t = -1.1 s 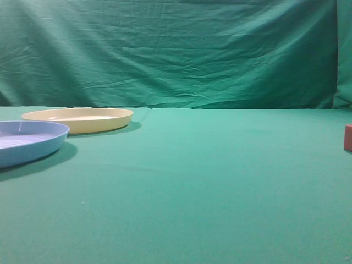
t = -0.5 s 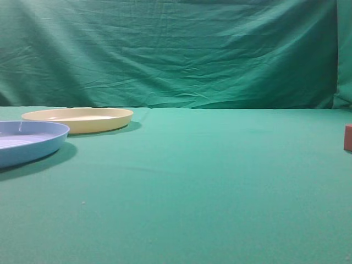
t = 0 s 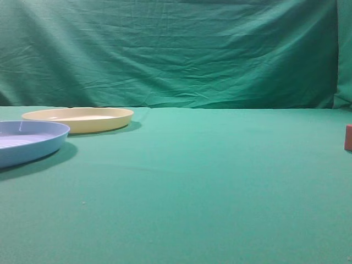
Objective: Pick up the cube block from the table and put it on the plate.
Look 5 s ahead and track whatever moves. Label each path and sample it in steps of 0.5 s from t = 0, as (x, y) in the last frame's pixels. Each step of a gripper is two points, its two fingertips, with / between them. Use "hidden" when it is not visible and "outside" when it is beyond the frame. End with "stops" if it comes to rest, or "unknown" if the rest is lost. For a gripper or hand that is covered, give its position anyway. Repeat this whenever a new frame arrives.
red-brown cube block: (350, 137) (350, 137) (350, 137) (350, 137) (350, 137) (340, 115) (255, 52) (138, 30) (98, 85) (75, 115) (75, 115)
robot's right gripper: outside outside outside outside outside outside (243, 22)/(254, 24) (88, 38)/(100, 39) (68, 104)/(98, 100) (112, 6)/(120, 9) outside

